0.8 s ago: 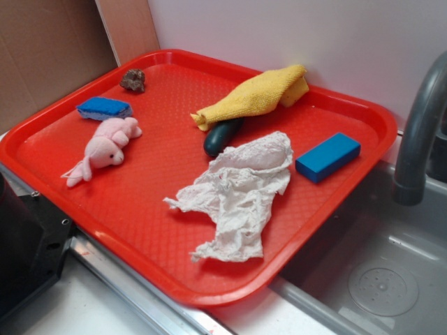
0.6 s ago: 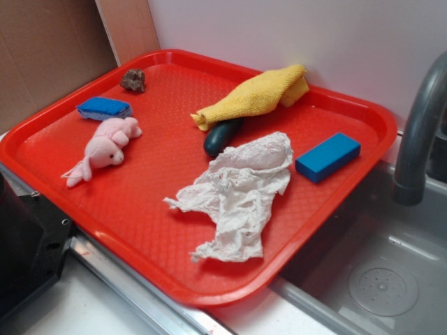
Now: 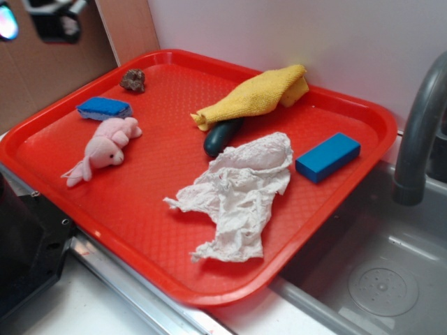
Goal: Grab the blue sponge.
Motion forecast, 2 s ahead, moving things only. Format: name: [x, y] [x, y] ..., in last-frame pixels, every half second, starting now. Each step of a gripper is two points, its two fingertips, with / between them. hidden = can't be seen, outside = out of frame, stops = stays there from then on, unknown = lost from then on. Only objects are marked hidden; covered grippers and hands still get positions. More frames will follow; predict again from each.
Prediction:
blue sponge: [104, 110] [104, 110] [104, 110] [111, 106] [103, 57]
robot's right gripper: [21, 41]/[71, 44] [93, 80]/[144, 63] [107, 113]/[147, 91] [112, 127]/[151, 108] [108, 82]/[140, 77]

